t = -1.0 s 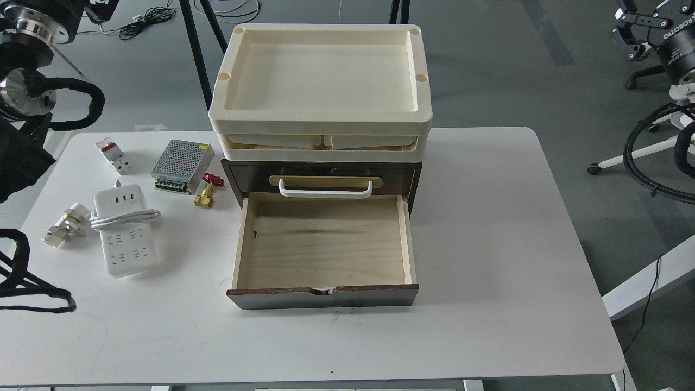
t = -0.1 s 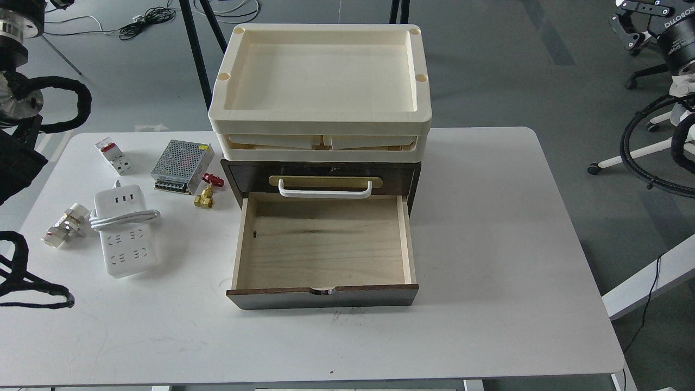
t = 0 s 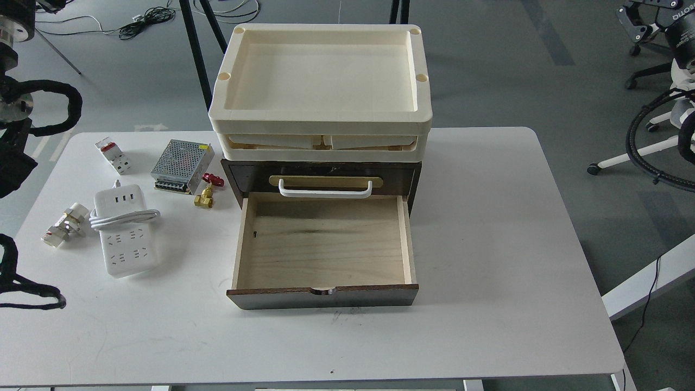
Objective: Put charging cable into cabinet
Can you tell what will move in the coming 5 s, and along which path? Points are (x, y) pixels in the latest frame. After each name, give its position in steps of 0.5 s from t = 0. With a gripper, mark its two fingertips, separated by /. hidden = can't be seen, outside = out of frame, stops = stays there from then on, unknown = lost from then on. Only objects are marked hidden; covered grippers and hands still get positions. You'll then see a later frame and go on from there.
white power strip with coiled cable: (125, 229) (125, 229) (125, 229) (125, 229) (125, 229) (125, 229) (125, 229) (125, 229) (128, 225) (127, 207) (163, 217)
robot's left gripper: outside outside (100, 117)/(59, 104) (164, 200)/(134, 168) (149, 221)/(124, 187) (129, 225)/(108, 200) (133, 221)/(119, 203) (134, 221)/(123, 208) (129, 215)/(128, 213) (118, 190)/(117, 189) (99, 183)/(98, 182)
robot's right gripper: outside outside outside outside outside outside outside/(665, 4) outside/(664, 10) outside/(665, 12) outside/(665, 14) outside/(671, 10)

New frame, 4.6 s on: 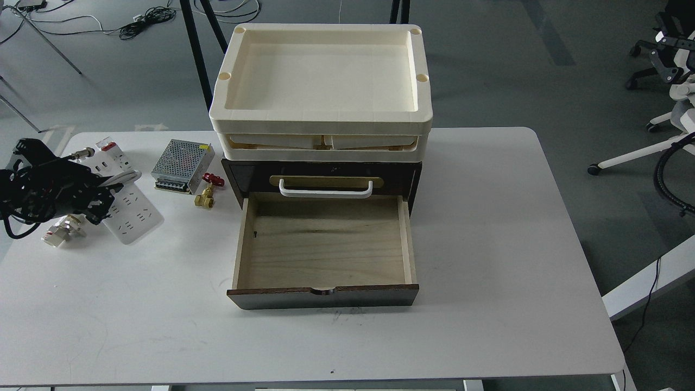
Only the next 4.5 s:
white power strip with coiled cable: (116, 195) (178, 224) (239, 252) (311, 247) (334, 234) (316, 234) (320, 238) (343, 255) stops
robot's left gripper: (113, 181)/(112, 180) (102, 180)/(101, 179) (196, 241)/(195, 240) (301, 219)/(301, 219) (309, 211)/(309, 212) (297, 219)/(296, 219) (296, 220)/(288, 226) (291, 204)/(278, 218) (158, 109)/(179, 145) outside/(66, 25)
robot's right gripper: outside/(667, 13) outside/(671, 9) outside/(675, 17) outside/(677, 25) outside/(677, 27) outside/(675, 34) outside/(677, 36) outside/(680, 35) outside/(682, 28) outside/(660, 12)

